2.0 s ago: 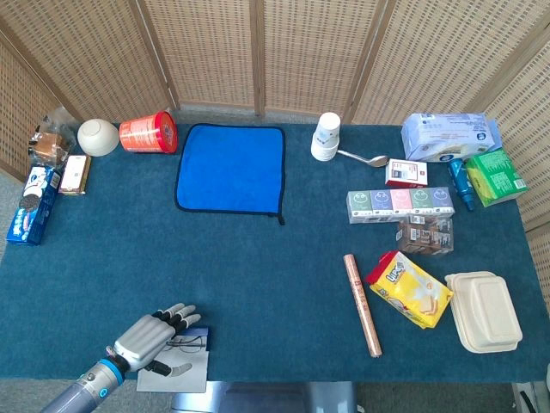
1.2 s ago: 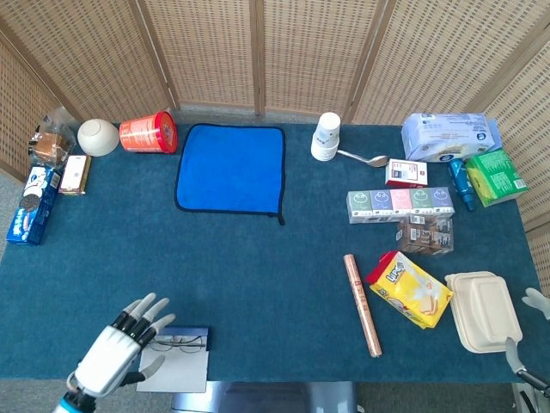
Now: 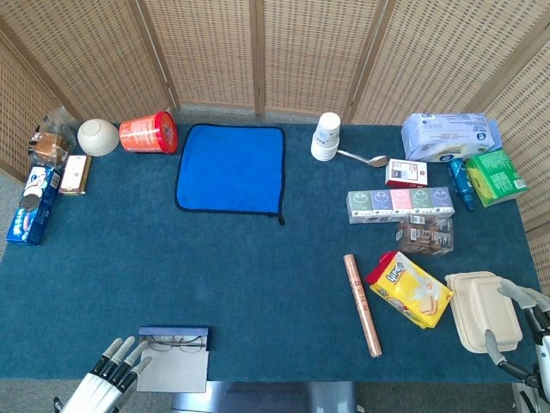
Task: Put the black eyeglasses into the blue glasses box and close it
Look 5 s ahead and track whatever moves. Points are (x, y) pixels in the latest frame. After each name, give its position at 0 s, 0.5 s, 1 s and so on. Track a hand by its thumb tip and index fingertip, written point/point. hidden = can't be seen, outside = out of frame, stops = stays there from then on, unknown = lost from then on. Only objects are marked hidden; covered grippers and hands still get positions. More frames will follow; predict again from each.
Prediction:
blue glasses box: (174, 357) (174, 357) (174, 357) (174, 357) (174, 356) (178, 352) (181, 348) (184, 341) (184, 342) (182, 342) (179, 340)
black eyeglasses: (175, 344) (175, 344) (175, 344) (175, 344) (176, 342) (180, 338) (183, 336) (186, 333) stops
left hand: (136, 385)/(150, 358) (136, 389)/(148, 365) (144, 393)/(158, 370) (150, 390)/(163, 367) (155, 387)/(168, 363) (156, 383)/(168, 360) (156, 375)/(168, 352) (161, 369)/(172, 347) (161, 370)/(170, 338) (157, 369)/(167, 324) (150, 366)/(159, 318)
right hand: (488, 330)/(498, 289) (492, 336)/(501, 293) (509, 348)/(518, 302) (534, 356)/(545, 310) (548, 362)/(548, 318) outside outside outside outside outside outside

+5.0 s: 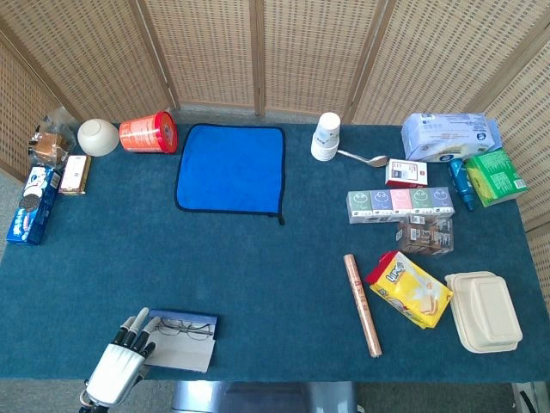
blue glasses box: (179, 340) (179, 334) (180, 324) (183, 320) (186, 317) stops
black eyeglasses: (184, 330) (184, 325) (187, 318) (187, 317) hidden hidden hidden hidden hidden hidden hidden
left hand: (150, 366)/(159, 318) (149, 353)/(152, 307) (152, 341)/(150, 296) (153, 327)/(152, 289) (155, 314)/(153, 280) (156, 299)/(155, 265) (161, 293)/(158, 259) (178, 299)/(171, 262) (169, 323)/(174, 279) (177, 327)/(191, 284) (182, 326)/(192, 293)

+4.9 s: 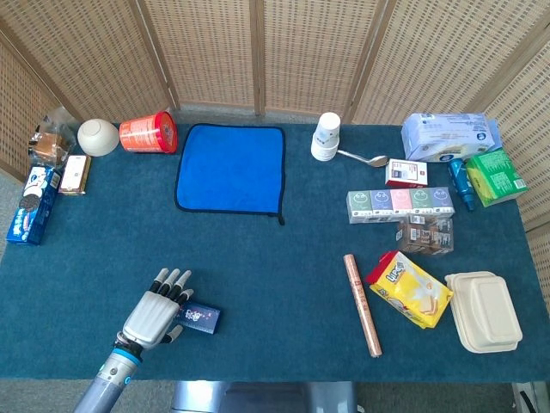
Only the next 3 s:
blue glasses box: (185, 314) (189, 311) (190, 303) stops
left hand: (180, 326)/(192, 292) (186, 322)/(195, 290) (182, 310)/(194, 264) (162, 300)/(161, 250) (127, 309)/(116, 258) (105, 317)/(93, 268) (88, 318)/(73, 271)
right hand: outside outside outside outside (510, 338)/(520, 296) (489, 327)/(494, 287) (480, 317)/(484, 281)

